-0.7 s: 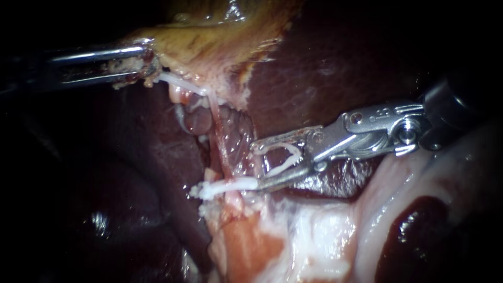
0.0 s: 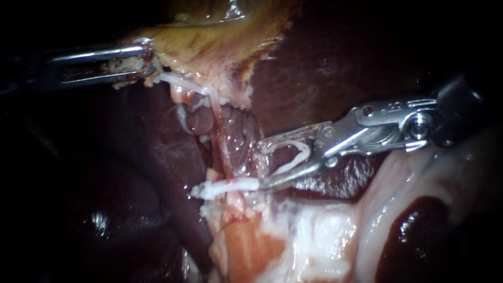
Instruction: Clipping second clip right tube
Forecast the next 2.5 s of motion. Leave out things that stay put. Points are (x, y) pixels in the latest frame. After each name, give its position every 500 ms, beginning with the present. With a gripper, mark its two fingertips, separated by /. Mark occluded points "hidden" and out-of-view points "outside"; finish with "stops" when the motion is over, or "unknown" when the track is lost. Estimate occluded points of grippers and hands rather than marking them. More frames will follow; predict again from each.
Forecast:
white surgical clip: (289, 156) (277, 152) (251, 163) (232, 171) (224, 188) (220, 202)
thin red tube: (222, 142) (222, 142) (222, 141) (222, 141) (218, 145) (215, 152)
right gripper: (258, 146)/(259, 186) (248, 140)/(244, 183) (223, 152)/(215, 193) (204, 159)/(194, 200) (190, 177)/(190, 220) (182, 191)/(185, 237)

